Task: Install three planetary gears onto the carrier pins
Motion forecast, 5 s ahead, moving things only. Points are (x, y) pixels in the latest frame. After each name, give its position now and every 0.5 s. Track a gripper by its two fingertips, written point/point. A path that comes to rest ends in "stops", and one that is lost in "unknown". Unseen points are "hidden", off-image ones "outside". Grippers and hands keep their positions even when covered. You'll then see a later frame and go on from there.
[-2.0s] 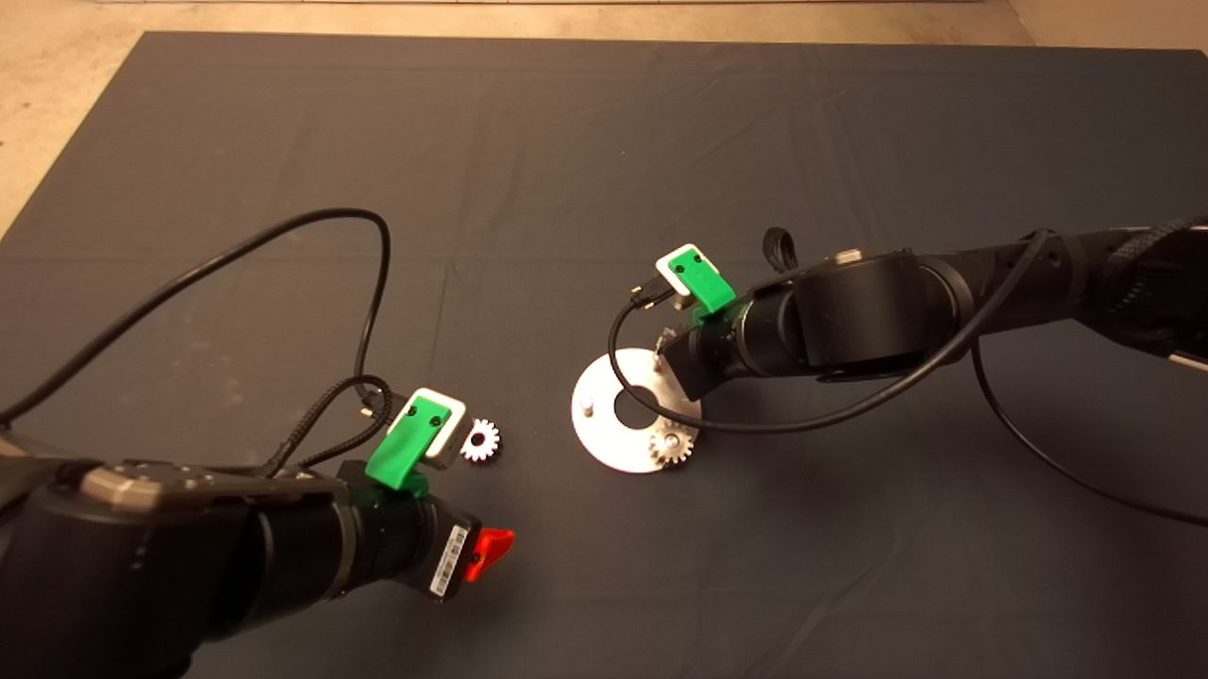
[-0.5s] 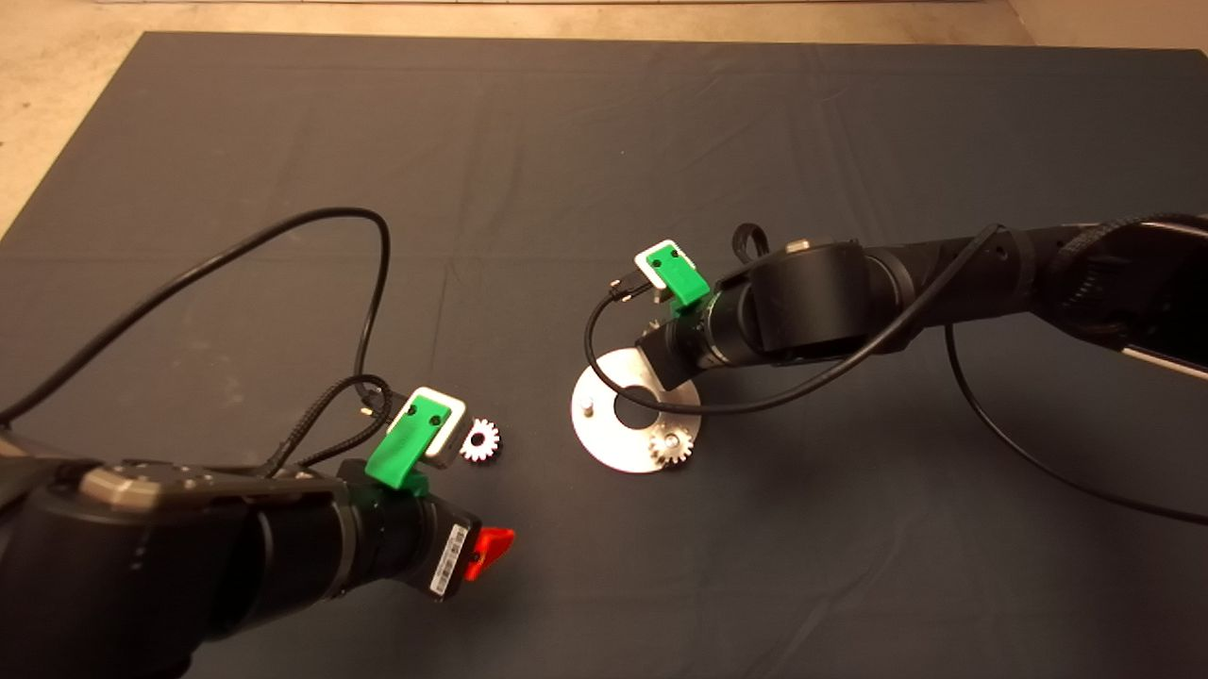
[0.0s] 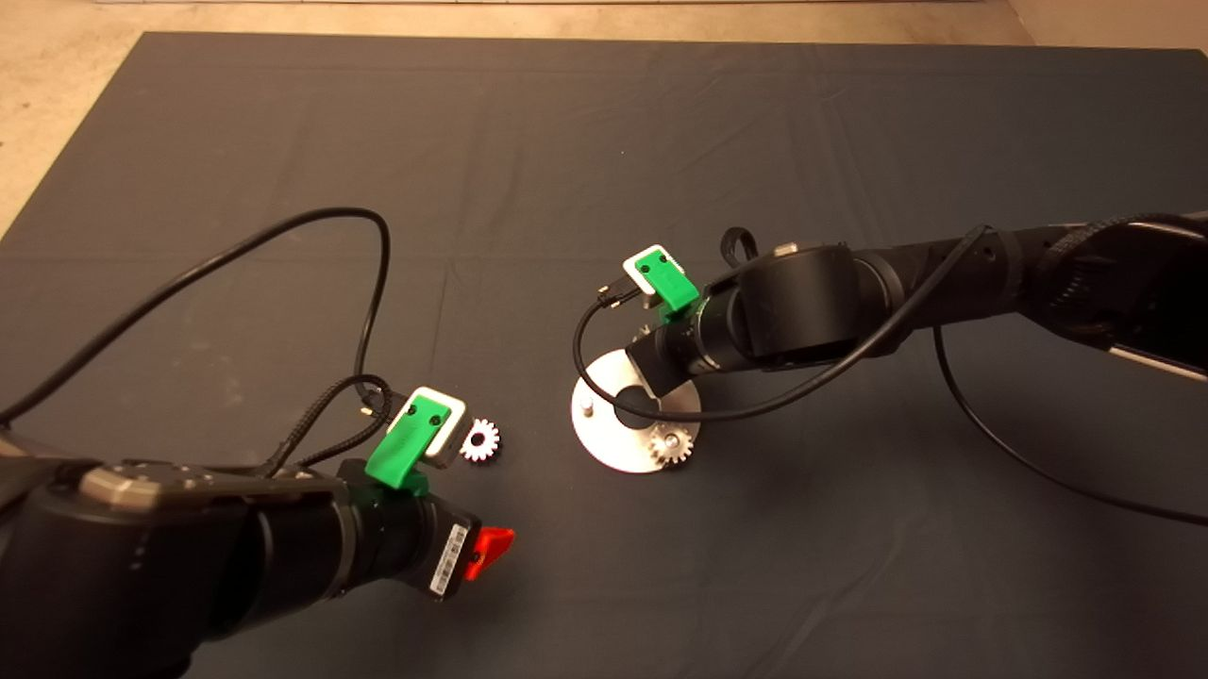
robot's left gripper: (430, 497)/(507, 532) (425, 496)/(503, 530) (424, 496)/(502, 530) (424, 496)/(502, 530) (421, 494)/(498, 528) (414, 492)/(491, 525) (410, 490)/(488, 524) (407, 489)/(484, 522) stops
robot's right gripper: (639, 363)/(662, 349) (643, 367)/(667, 353) (643, 368)/(667, 353) (645, 367)/(668, 353) (646, 369)/(669, 355) (647, 373)/(670, 359) (646, 374)/(671, 359) (640, 377)/(671, 359) (631, 384)/(667, 361) (629, 397)/(666, 371) (762, 439)/(803, 412)

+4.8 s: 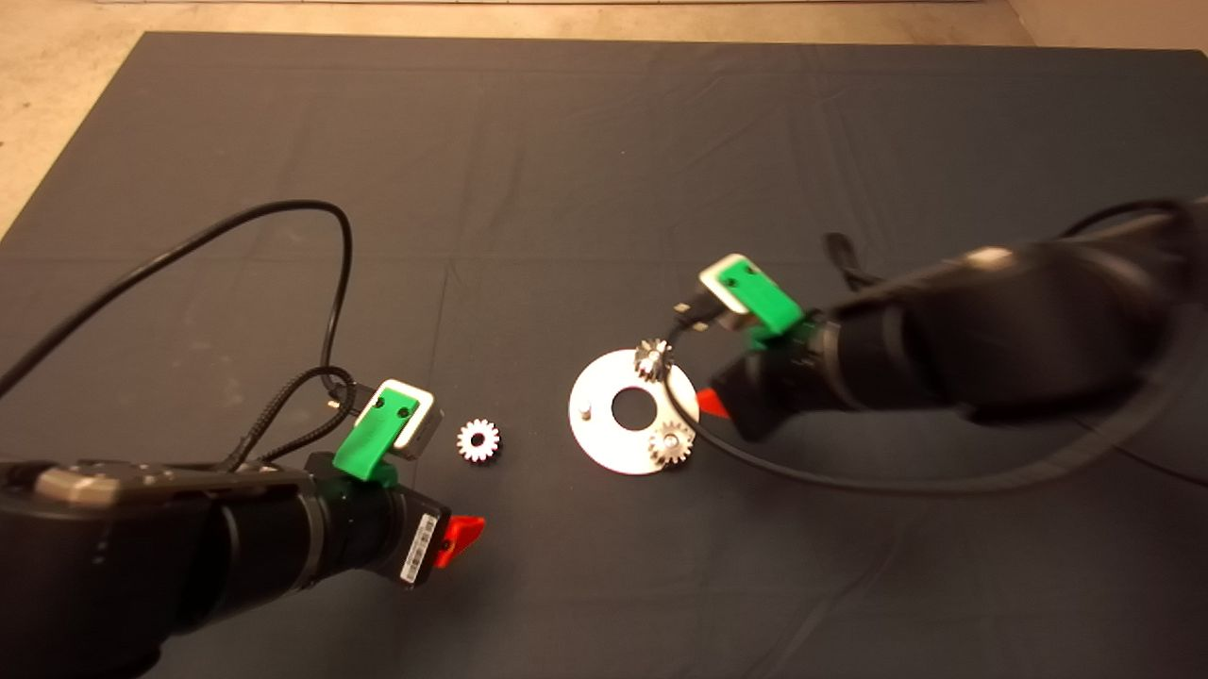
robot's left gripper: (401, 487)/(478, 520) (400, 487)/(478, 520) (400, 487)/(477, 520) (405, 464)/(480, 502) (420, 438)/(495, 476) (417, 446)/(489, 480) (417, 440)/(487, 473) (425, 438)/(493, 469) (429, 434)/(496, 463) (445, 436)/(502, 461) (453, 434)/(502, 456)
robot's right gripper: (692, 399)/(731, 373) (804, 469)/(846, 445) (870, 467)/(911, 446) (855, 485)/(894, 461) stops

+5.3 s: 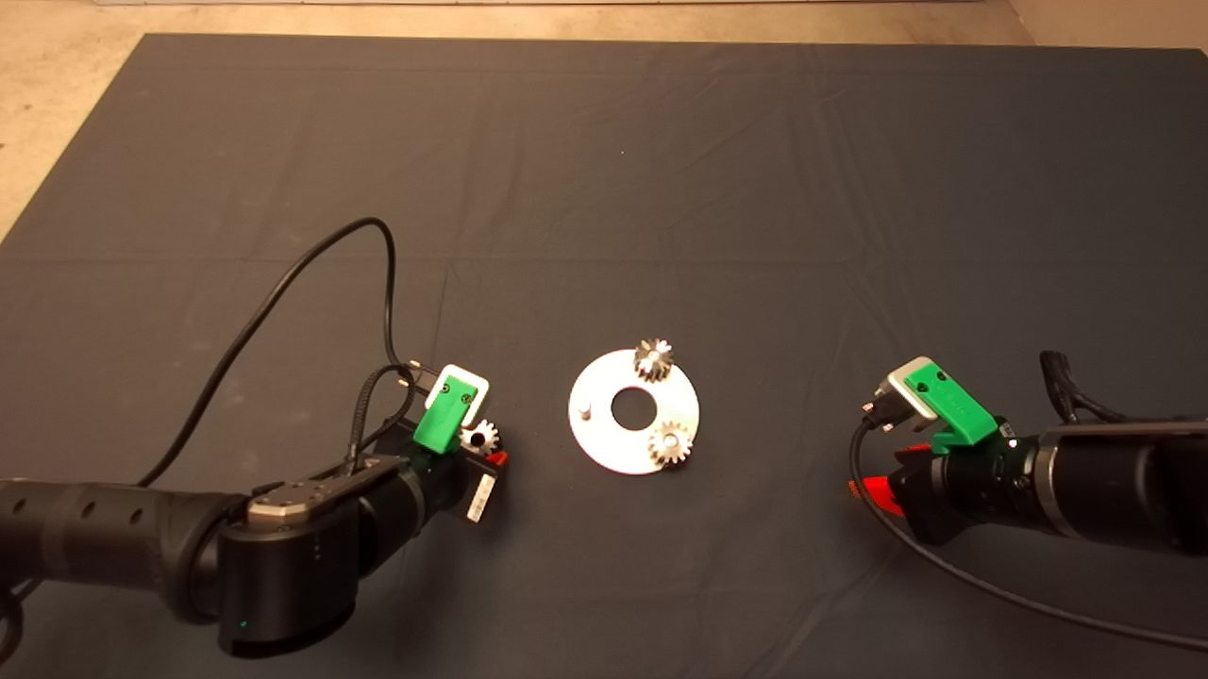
small silver gear: (478, 439) (478, 439) (479, 438) (482, 439) (490, 443) (528, 454) (560, 459) (580, 450) (583, 434) (585, 420) (580, 412)
robot's left gripper: (460, 433)/(504, 453) (467, 441)/(502, 456) (474, 439)/(503, 452) (476, 440)/(501, 451) (480, 444)/(501, 454) (519, 457)/(540, 471) (566, 463)/(587, 479) (573, 449)/(593, 463) (575, 430)/(595, 444) (577, 415)/(596, 429) (571, 407)/(590, 420)

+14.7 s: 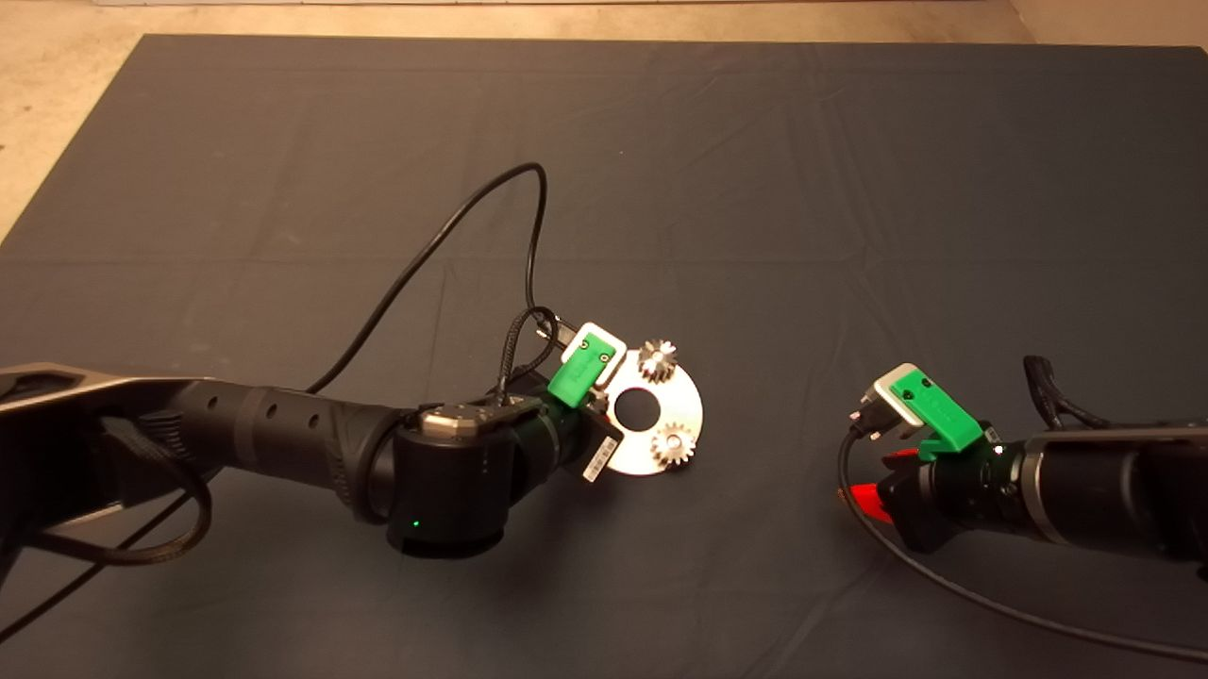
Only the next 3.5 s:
robot's left gripper: (586, 402)/(605, 414) (587, 402)/(605, 414) (587, 402)/(605, 414) (586, 402)/(606, 415) (584, 400)/(609, 416) (582, 395)/(611, 414) (577, 392)/(617, 418) (593, 435)/(639, 471)

